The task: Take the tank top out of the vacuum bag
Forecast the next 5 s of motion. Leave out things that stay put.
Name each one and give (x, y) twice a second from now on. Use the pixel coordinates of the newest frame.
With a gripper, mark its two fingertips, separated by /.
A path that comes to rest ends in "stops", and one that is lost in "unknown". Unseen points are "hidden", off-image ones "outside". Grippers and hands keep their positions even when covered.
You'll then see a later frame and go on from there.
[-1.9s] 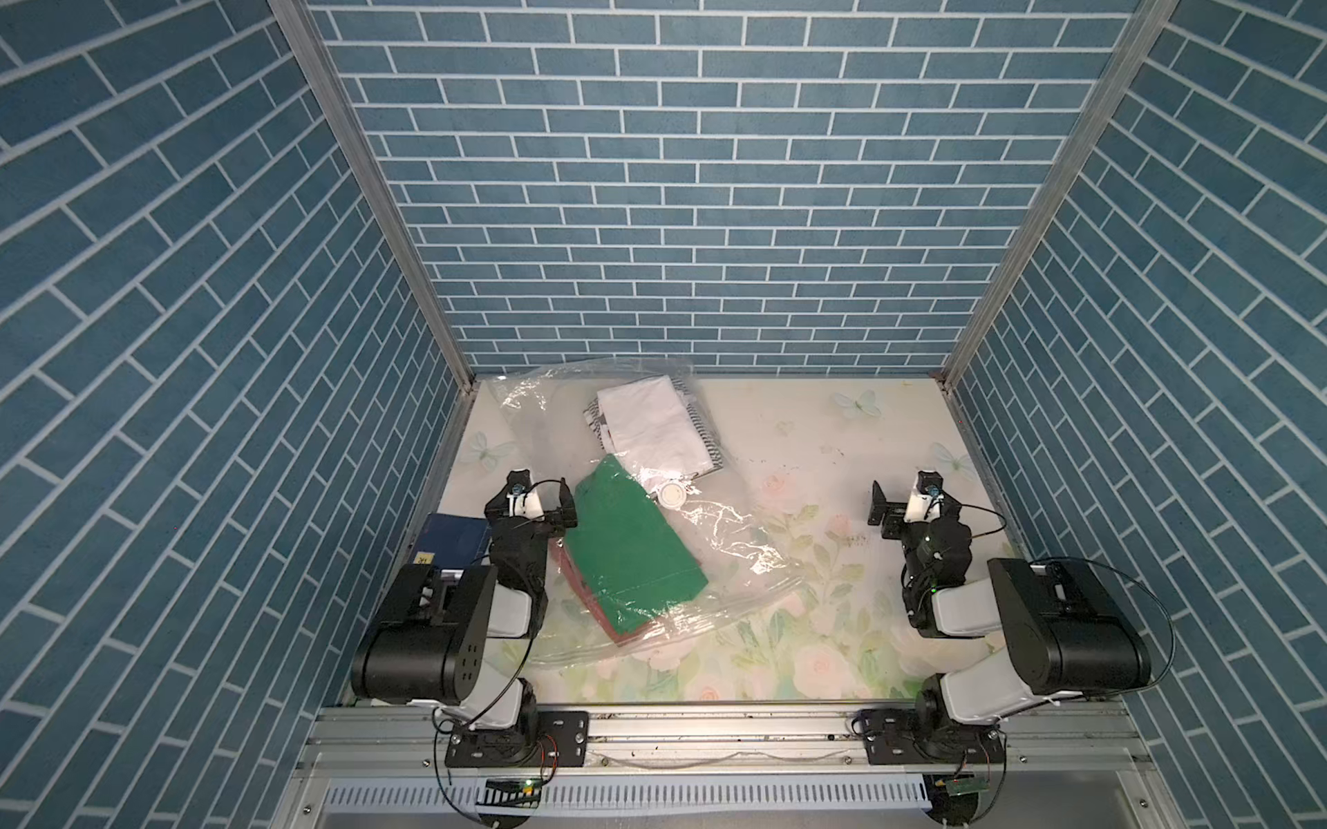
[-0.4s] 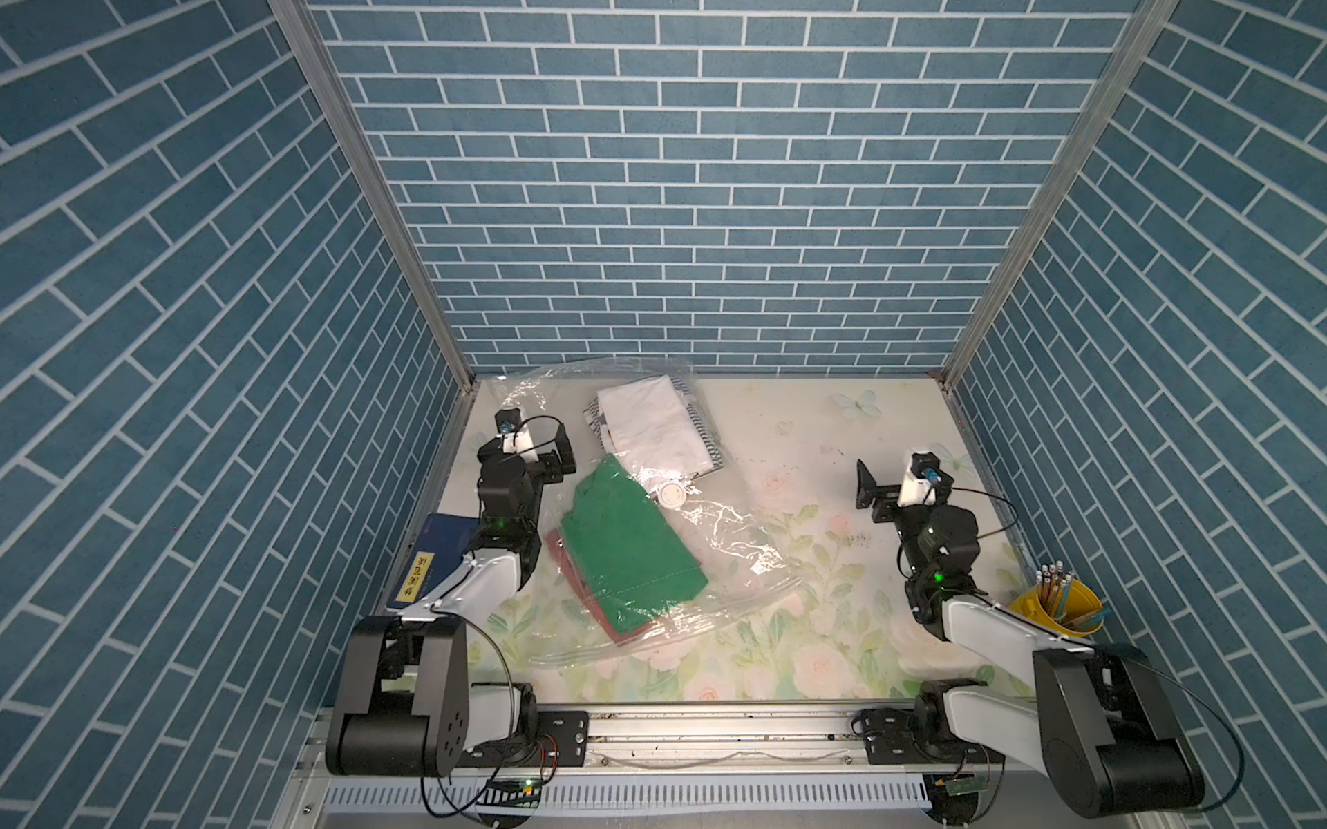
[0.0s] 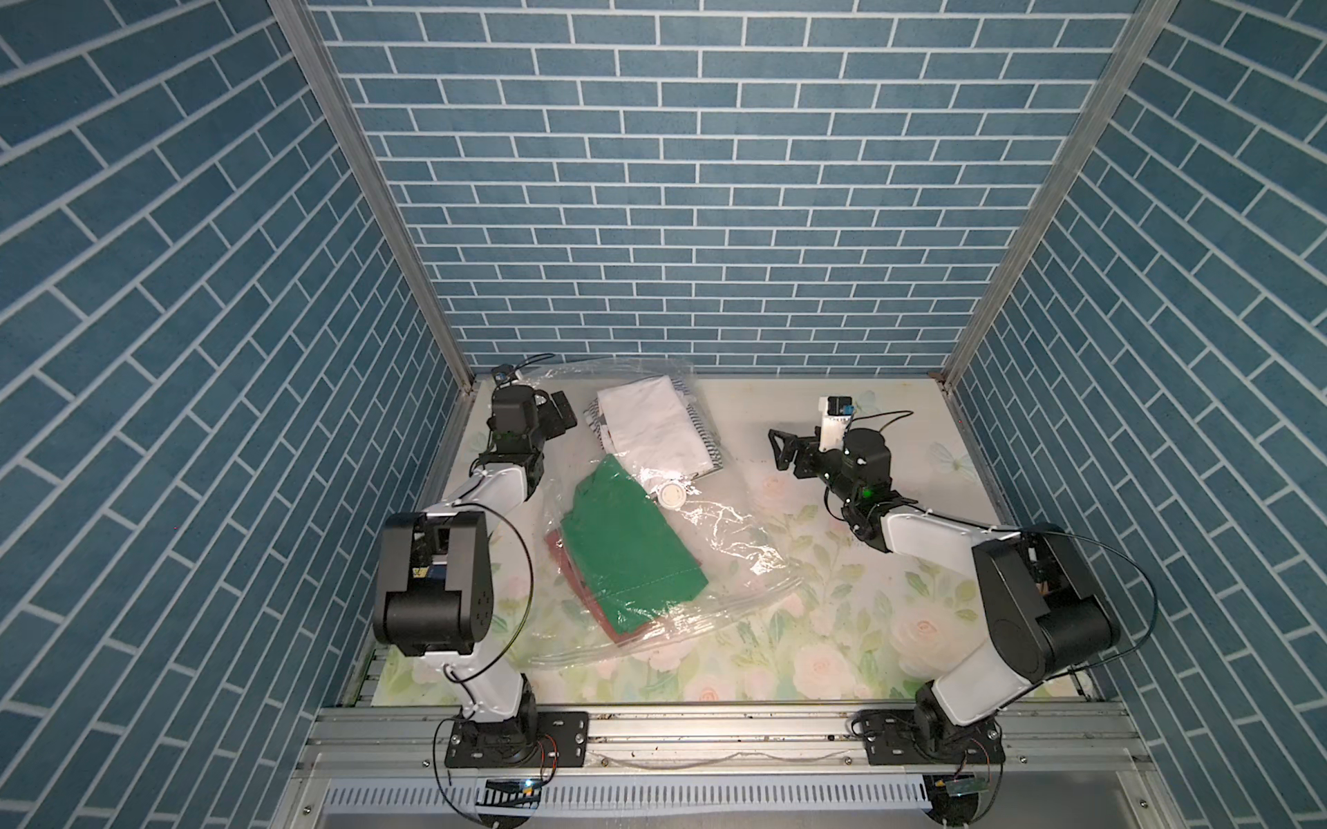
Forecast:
green tank top: (628, 549) (628, 549) (653, 551) (680, 542) (690, 537) (690, 531) (690, 515) stops
red garment: (616, 564) (616, 564) (645, 566) (678, 558) (691, 553) (695, 545) (698, 531) stops
white folded garment: (653, 431) (653, 431) (643, 433) (625, 439) (625, 439) (622, 437) (610, 439) stops
striped folded garment: (659, 431) (659, 431) (645, 433) (623, 441) (623, 441) (620, 439) (608, 441) stops
robot's left gripper: (517, 413)/(562, 397) (537, 444)/(572, 426) (550, 466)/(550, 466) (562, 519)/(581, 507) (560, 511)/(599, 486) (581, 500)/(582, 500) (557, 518)/(597, 493) (585, 460)/(634, 442) (589, 475)/(640, 468) (574, 502)/(626, 500) (559, 525)/(612, 516)
robot's right gripper: (772, 433)/(813, 431) (733, 481)/(765, 476) (744, 463)/(745, 463) (761, 400)/(771, 402) (814, 454)/(842, 466) (797, 459)/(797, 459) (783, 419)/(804, 428) (809, 447)/(843, 458) (777, 465)/(793, 476) (766, 452)/(789, 468) (777, 490)/(806, 507)

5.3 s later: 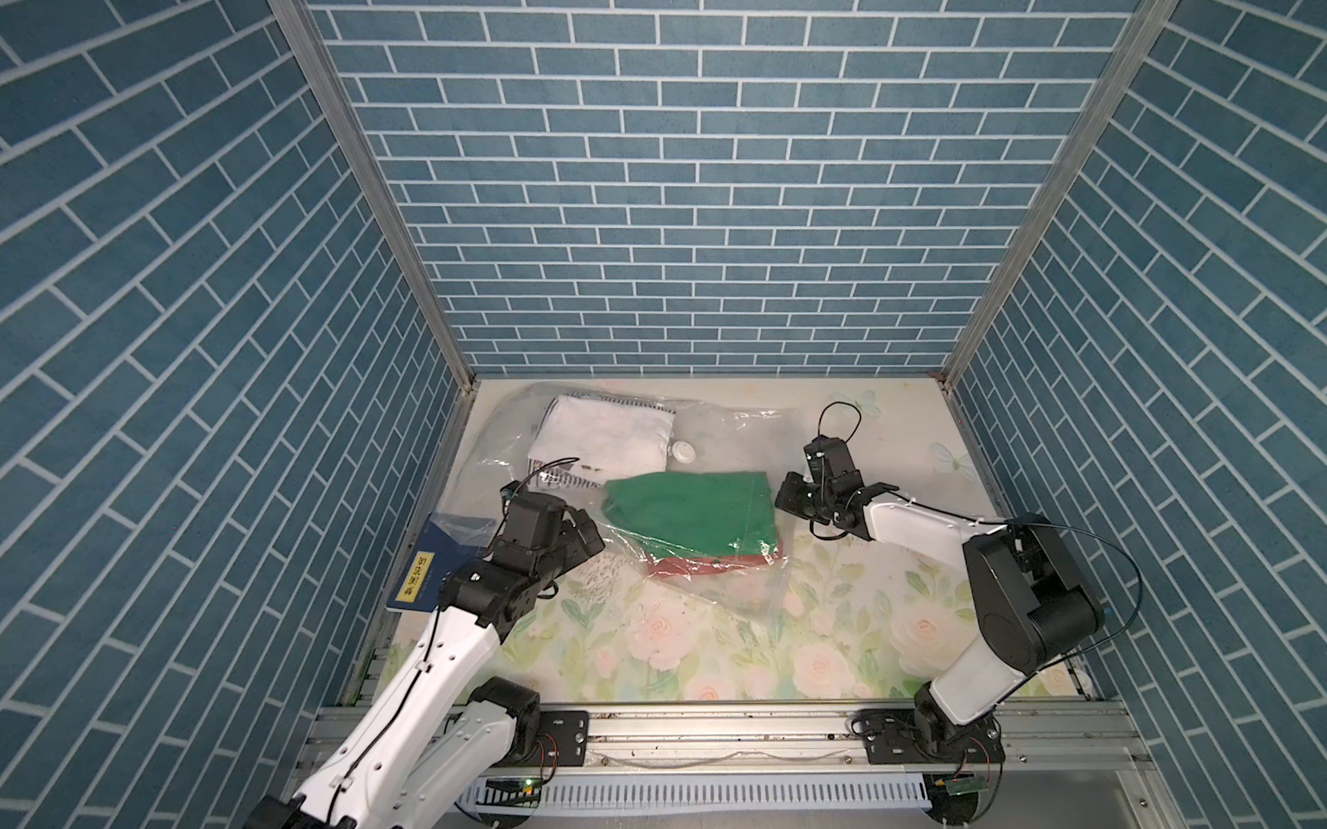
robot's left gripper: (547, 555)/(595, 527) (609, 528)/(664, 511) (681, 522)/(737, 519) (719, 503)/(775, 512) (743, 499)/(796, 517) (755, 505)/(806, 529) (735, 519)/(785, 543) (706, 530)/(758, 549) (714, 531)/(765, 552) (727, 527)/(777, 549) (725, 528)/(776, 551)
robot's right gripper: (781, 495)/(781, 496) (775, 472)/(802, 481) (785, 508)/(795, 512) (772, 490)/(772, 490) (755, 478)/(755, 479) (763, 486)/(763, 487) (773, 482)/(796, 494) (778, 492)/(798, 502) (770, 484)/(772, 485) (779, 490)/(801, 502) (765, 484)/(765, 484)

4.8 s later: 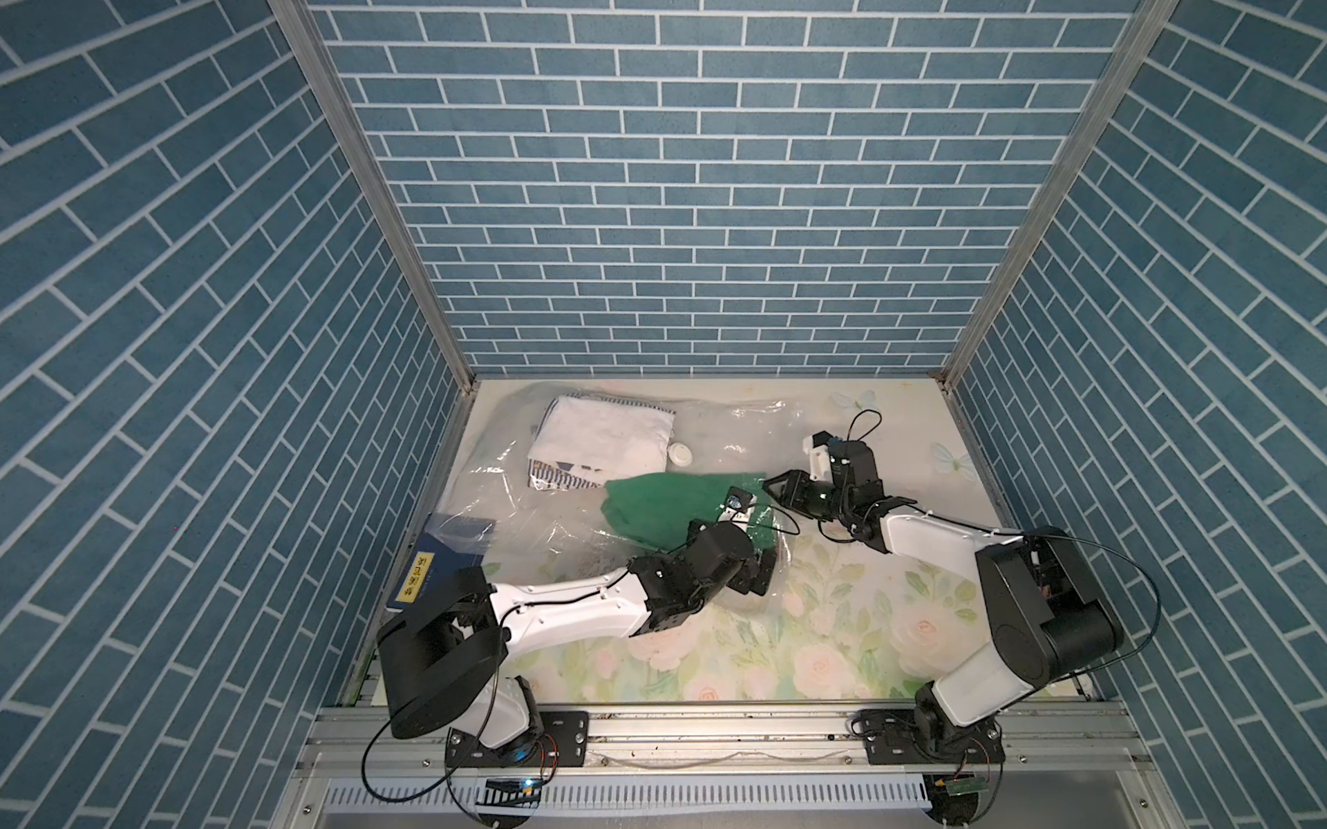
robot's left gripper: (724, 528)/(774, 551) (732, 525)/(783, 548) (748, 522)/(798, 545) (751, 502)/(801, 519) (771, 502)/(772, 503) (754, 505)/(755, 506) (752, 512)/(753, 512) (711, 510)/(712, 510) stops
robot's right gripper: (765, 486)/(776, 491) (766, 482)/(767, 482) (769, 475)/(770, 475) (768, 482)/(768, 482) (770, 479)/(787, 486) (809, 484)/(826, 496) (776, 524)/(790, 533) (732, 487)/(740, 491) (735, 477)/(736, 478) (749, 488)/(750, 489) (766, 493)/(780, 500)

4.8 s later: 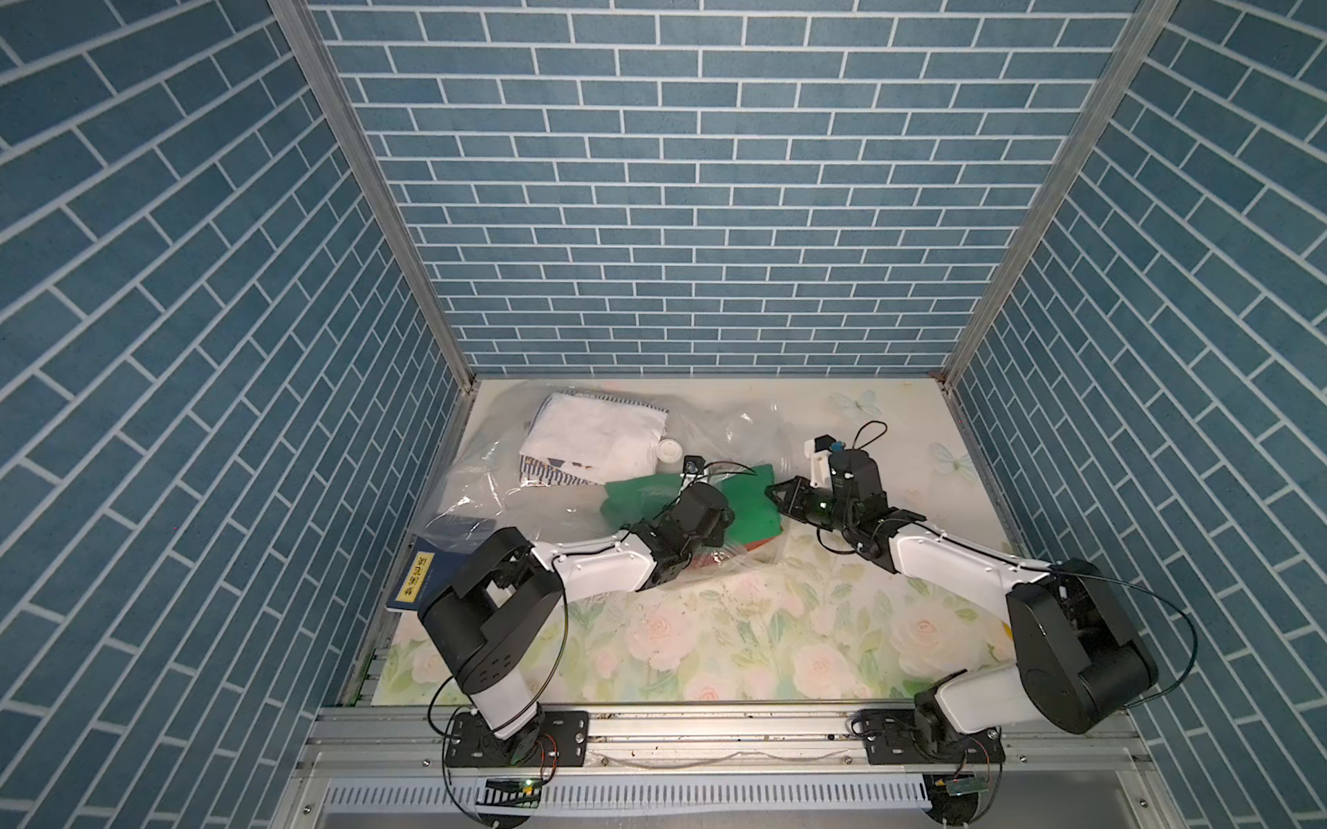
green tank top: (693, 510) (694, 512) (695, 512) (690, 511) (690, 511) (689, 511) (690, 509) (706, 503) (748, 493) (792, 494) (830, 505)
robot's right gripper: (770, 491)/(771, 491) (766, 497)/(786, 510) (759, 512)/(777, 527) (747, 506)/(760, 516) (728, 494)/(748, 506) (733, 505)/(739, 509) (736, 507)/(736, 507) (751, 472)/(753, 473) (790, 456)/(791, 457) (843, 468)/(845, 469) (899, 498)/(901, 499)

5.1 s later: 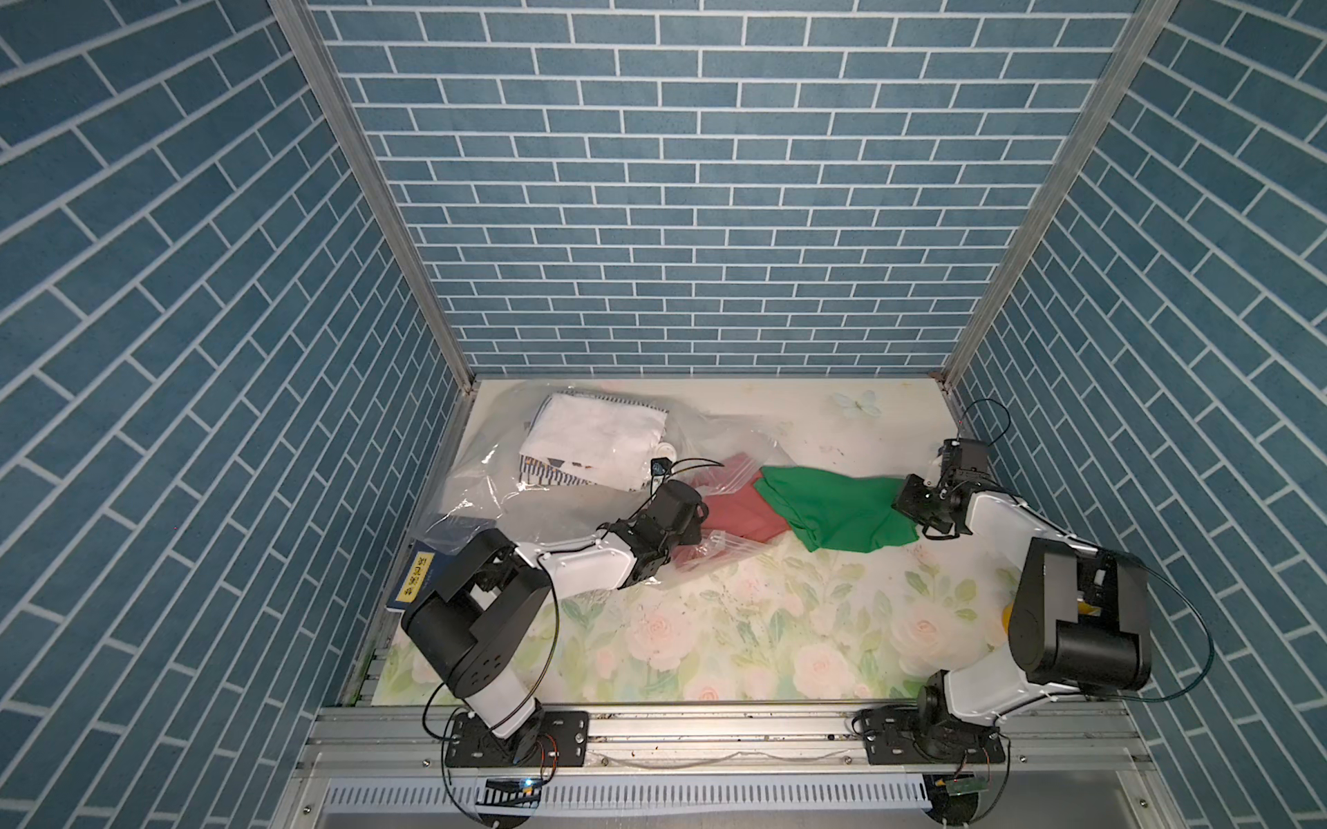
green tank top: (838, 508) (852, 514) (855, 513) (853, 512) (866, 514) (882, 516) (887, 516) (885, 504) (881, 466) (866, 428) (860, 408)
robot's left gripper: (682, 511)/(683, 511) (676, 511)/(676, 511) (675, 508)/(676, 508) (677, 509)/(678, 509) (677, 509)/(678, 509) (678, 504)/(678, 504) (680, 505)/(680, 505) (672, 507)/(672, 507) (675, 498)/(675, 498) (684, 475)/(685, 475) (683, 482)/(683, 482)
robot's right gripper: (901, 503)/(903, 505) (925, 483)/(968, 511) (853, 529)/(879, 562) (850, 518)/(862, 560) (862, 544)/(863, 545) (896, 534)/(897, 548) (883, 526)/(887, 559) (876, 524)/(876, 525) (872, 473)/(872, 474) (857, 423)/(858, 423) (835, 423)/(853, 438)

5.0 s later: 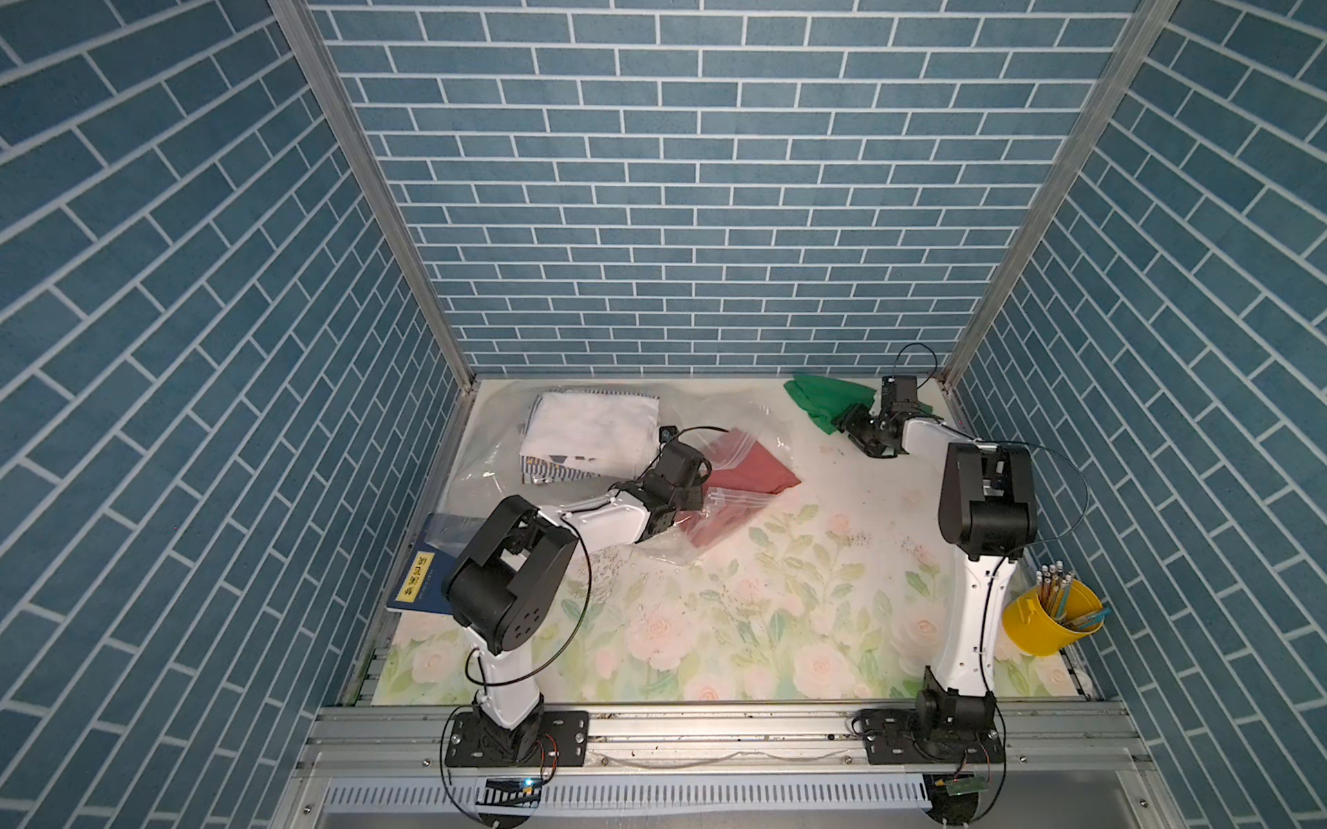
red garment: (732, 487) (732, 489) (732, 489) (731, 491) (725, 500) (724, 505) (722, 508) (718, 508) (729, 506) (764, 501) (804, 497)
robot's left gripper: (683, 482)/(683, 482) (690, 483)/(691, 483) (697, 477)/(699, 477) (691, 477)/(693, 477) (685, 489)/(688, 488) (689, 494)/(691, 494) (697, 509)/(699, 509) (696, 509)/(697, 509) (691, 507)/(693, 506) (683, 494)/(684, 494) (673, 493)/(674, 493)
robot's right gripper: (835, 423)/(853, 438) (860, 419)/(887, 447) (852, 426)/(881, 452) (770, 439)/(797, 446) (738, 452)/(764, 455) (740, 473)/(764, 476) (732, 476)/(740, 480) (729, 479)/(750, 482) (735, 481)/(736, 481) (770, 476)/(771, 476) (849, 489)/(850, 489)

